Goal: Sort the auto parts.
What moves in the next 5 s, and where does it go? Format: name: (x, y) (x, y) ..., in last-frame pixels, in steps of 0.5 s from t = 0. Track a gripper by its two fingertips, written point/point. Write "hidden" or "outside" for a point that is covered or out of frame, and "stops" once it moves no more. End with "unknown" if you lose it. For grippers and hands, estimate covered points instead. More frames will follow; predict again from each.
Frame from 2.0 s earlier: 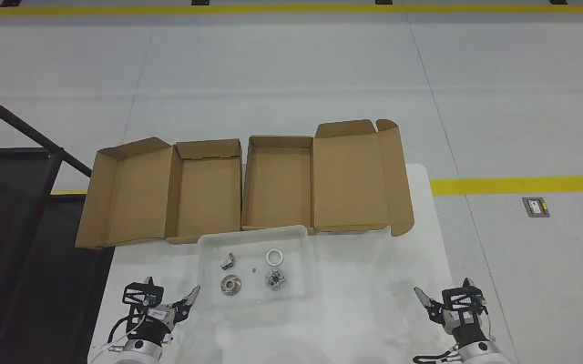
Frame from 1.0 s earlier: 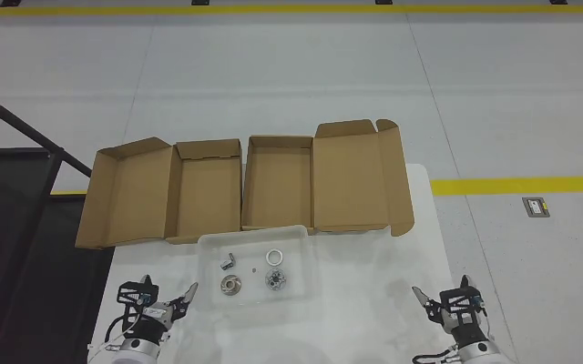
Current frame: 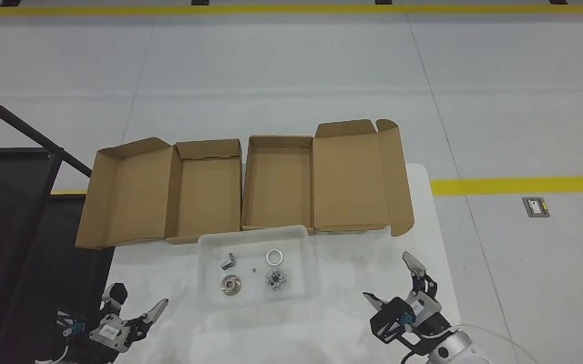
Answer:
ribbed metal cylinder: (276, 279) (276, 279) (276, 279) (276, 279) (276, 279) (276, 279) (276, 279) (276, 279) (274, 278) (265, 264) (253, 231)
right gripper: (363, 293)/(404, 252) (330, 285)/(361, 243) (298, 276)/(319, 233) (272, 271)/(283, 228) (271, 280)/(277, 238) (270, 287)/(273, 247) (273, 289)/(274, 258) (275, 288)/(275, 269) (273, 285)/(274, 270) (263, 271)/(265, 256) (250, 238)/(255, 223)

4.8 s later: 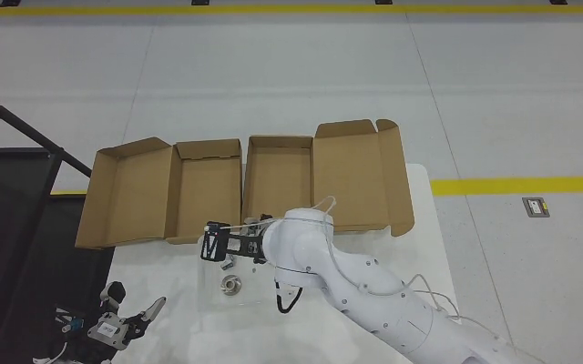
ribbed metal cylinder: (256, 248) (248, 206) (264, 179) (268, 174) (271, 177) (286, 189) (293, 198) (294, 202) (295, 207) hidden (303, 179)
right gripper: (254, 255)/(257, 239) (245, 213)/(252, 198) (258, 186)/(268, 173) (261, 181)/(272, 168) (265, 184)/(277, 172) (280, 194)/(293, 185) (286, 202)/(300, 194) (285, 205)/(302, 197) (281, 206)/(306, 196) (263, 204)/(303, 182) (249, 211)/(287, 176)

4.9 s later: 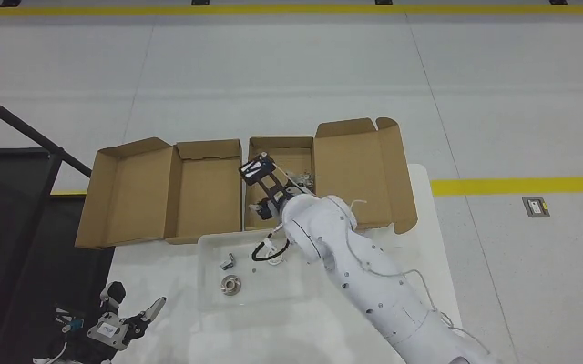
ribbed metal cylinder: (303, 181) (300, 172) (296, 164) (295, 161) (297, 164) (296, 162) (293, 157) (292, 156) (294, 158) stops
right gripper: (250, 207)/(289, 173) (249, 228)/(279, 189) (248, 249)/(269, 205) (248, 271)/(263, 224) (253, 284)/(265, 239) (263, 278)/(272, 242) (271, 272)/(276, 248) (271, 266)/(278, 252) stops

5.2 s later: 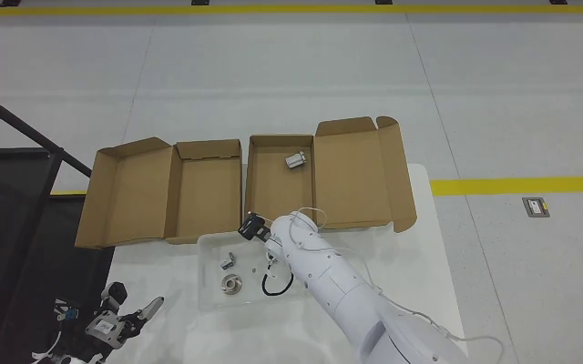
white ring: (275, 256) (277, 258) (270, 258) (253, 258) (239, 244) (257, 207) (288, 203) (300, 199) (304, 191) stops
left gripper: (103, 295)/(163, 298) (103, 295)/(163, 298) (103, 295)/(163, 298) (103, 295)/(163, 298) (103, 295)/(163, 298) (103, 295)/(163, 298) (103, 295)/(163, 298) (103, 294)/(163, 297) (106, 292)/(166, 294) (115, 284)/(175, 290) (129, 273)/(187, 291)
right gripper: (271, 262)/(280, 254) (273, 264)/(281, 256) (267, 264)/(274, 255) (252, 263)/(257, 255) (237, 249)/(242, 241) (254, 212)/(261, 204) (283, 209)/(293, 200) (280, 211)/(302, 195) (252, 228)/(281, 199) (247, 285)/(264, 227) (253, 290)/(273, 229)

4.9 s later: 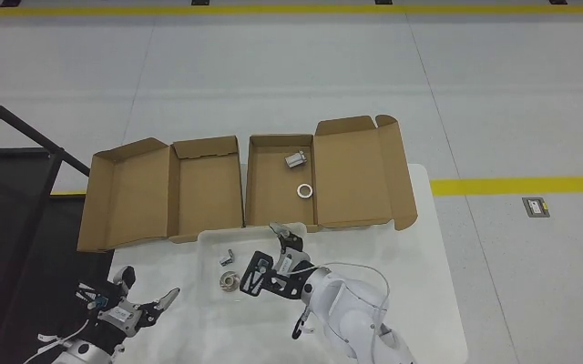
left gripper: (117, 278)/(179, 288) (180, 256)/(216, 301) (210, 246)/(228, 293) (232, 252)/(236, 300) (239, 251)/(245, 293) (236, 258)/(244, 294) (232, 270)/(239, 286) (230, 273)/(235, 285) (230, 273)/(234, 285) (229, 274)/(232, 286) (226, 264)/(230, 278)
right gripper: (250, 285)/(270, 224) (266, 309)/(288, 250) (301, 329)/(333, 271) stops

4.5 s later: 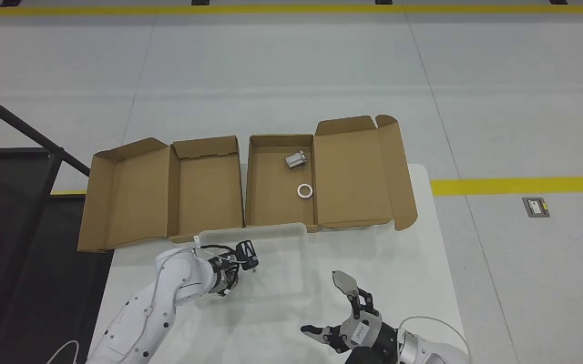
round metal impeller: (230, 281) (226, 272) (223, 262) (217, 249) (213, 205) (214, 168) (218, 182) (221, 193) stops
left gripper: (229, 274)/(232, 286) (226, 264)/(230, 278) (223, 255)/(228, 270) (217, 242)/(223, 257) (212, 198)/(218, 209) (213, 160)/(214, 171) (214, 164)/(224, 175) (215, 168)/(232, 182) (215, 188)/(237, 214) (220, 247)/(240, 275) (222, 247)/(237, 272)

